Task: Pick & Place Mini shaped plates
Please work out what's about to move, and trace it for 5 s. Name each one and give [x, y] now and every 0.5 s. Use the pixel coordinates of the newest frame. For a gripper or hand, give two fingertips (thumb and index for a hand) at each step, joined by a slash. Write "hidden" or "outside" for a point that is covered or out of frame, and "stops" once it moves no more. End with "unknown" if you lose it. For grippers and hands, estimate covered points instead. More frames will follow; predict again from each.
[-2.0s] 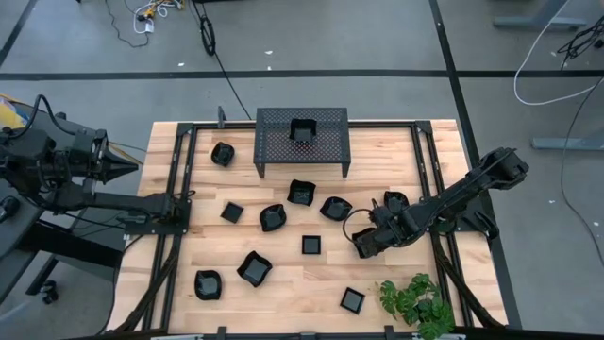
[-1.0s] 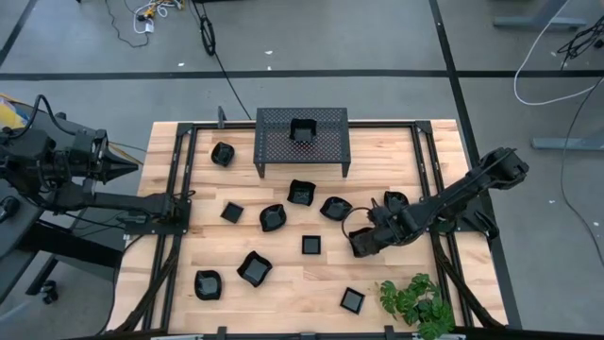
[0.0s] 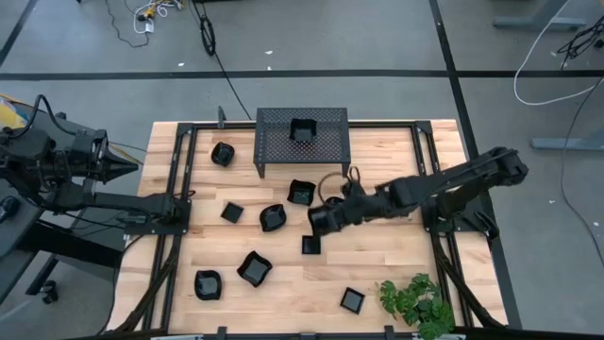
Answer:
black wavy square mini plate: [322, 220] [308, 186] [293, 151] [299, 135] [303, 123] [301, 124] [299, 126] [299, 123] [302, 121] [303, 126] [302, 128]
robot's right gripper: [332, 216]/[332, 216] [312, 181]/[313, 181] [304, 153]/[305, 153] [308, 142]/[308, 142] [313, 126]/[313, 126] [307, 126]/[308, 126] [307, 127]/[307, 127] [306, 128]/[307, 128] [312, 122]/[312, 122] [313, 128]/[313, 128] [311, 127]/[315, 128]

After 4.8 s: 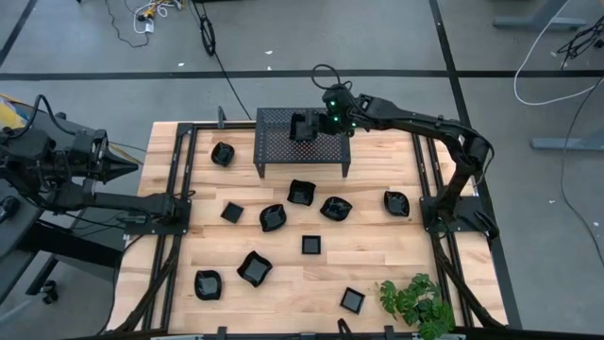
robot's right gripper: [312, 128]/[314, 128] [312, 126]/[318, 127] [323, 160]/[329, 156] [350, 198]/[356, 195] [386, 201]/[392, 197] [394, 190]/[400, 186] [394, 192]/[399, 187] [389, 195]/[395, 192] [386, 211]/[391, 206] [381, 215]/[385, 209] [385, 217]/[390, 211]

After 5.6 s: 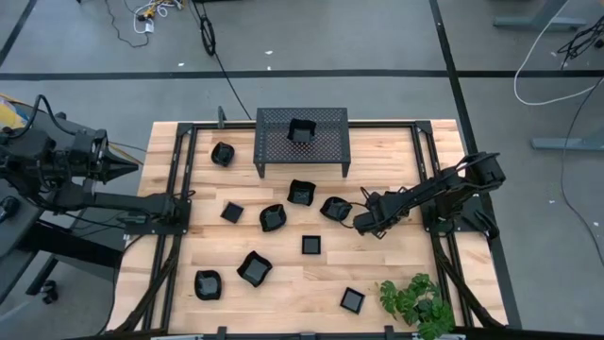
black leaf-shaped mini plate: [396, 203] [397, 203] hidden hidden hidden [353, 153] [345, 143] [338, 136] [335, 137] stops
robot's right gripper: [390, 215]/[395, 208] [390, 212]/[391, 211] [392, 211]/[392, 211] [391, 199]/[391, 199] [372, 169]/[372, 169] [358, 148]/[358, 148] [349, 140]/[349, 140] [346, 142]/[346, 142] [344, 143]/[344, 143] [341, 143]/[341, 143] [341, 139]/[341, 139]

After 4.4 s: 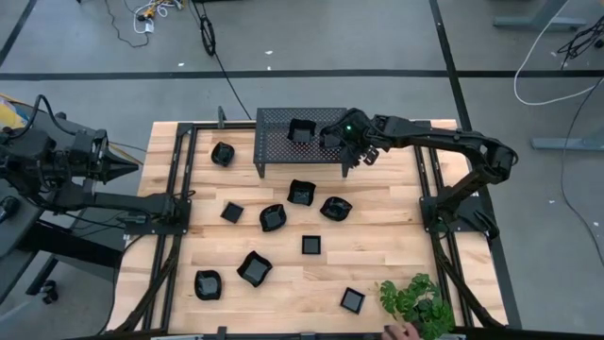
human hand: [407, 323]/[392, 326] [407, 319]/[392, 322] [408, 313]/[391, 316] [414, 304]/[388, 307] [410, 304]/[383, 306] [409, 306]/[383, 305] [413, 304]/[389, 301] [419, 303]/[394, 301] [425, 304]/[399, 305] outside outside
robot's right gripper: [341, 144]/[340, 144] [342, 140]/[341, 140] [342, 139]/[342, 139] [344, 136]/[344, 136] [343, 138]/[342, 138] [342, 142]/[342, 142] [343, 141]/[342, 141] [343, 141]/[340, 138] [347, 138]/[341, 132] [343, 147]/[342, 137] [345, 200]/[340, 191]

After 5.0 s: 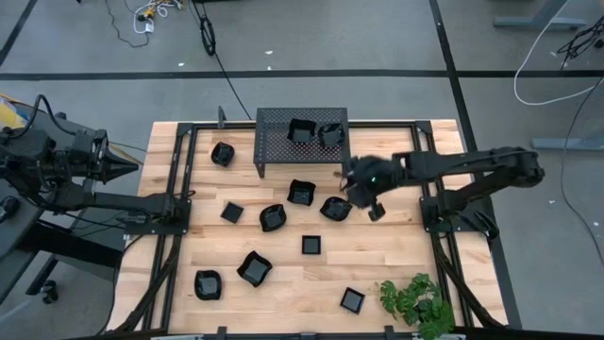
black leaf-shaped mini plate: [336, 209] [336, 209] [336, 209] [336, 209] [336, 209] [335, 205] [334, 187] [333, 148] [333, 133] stops
human hand: outside outside outside outside outside outside outside outside [415, 317]/[393, 320] [405, 310]/[381, 313] [408, 309]/[383, 309]
robot's right gripper: [345, 200]/[340, 191] [346, 219]/[340, 212] [345, 221]/[339, 214] [345, 219]/[340, 214] [342, 216]/[341, 216] [342, 214]/[341, 214] [346, 195]/[345, 195] [347, 150]/[347, 150] [346, 136]/[346, 136] stops

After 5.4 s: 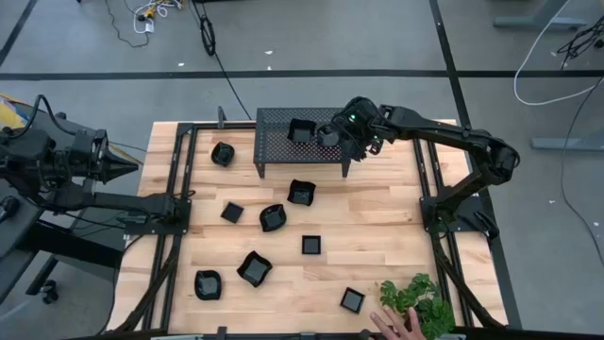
human hand: [412, 309]/[386, 308] [415, 310]/[389, 309] [413, 327]/[390, 331] outside outside outside outside outside outside outside outside
robot's right gripper: [344, 138]/[340, 135] [346, 137]/[339, 133] [339, 148]/[334, 142] [328, 194]/[322, 187] [318, 219]/[313, 210] [313, 213]/[307, 207] [314, 201]/[308, 196] [312, 206]/[305, 201] [311, 203]/[306, 199] [308, 200]/[308, 200] [306, 198]/[306, 198]

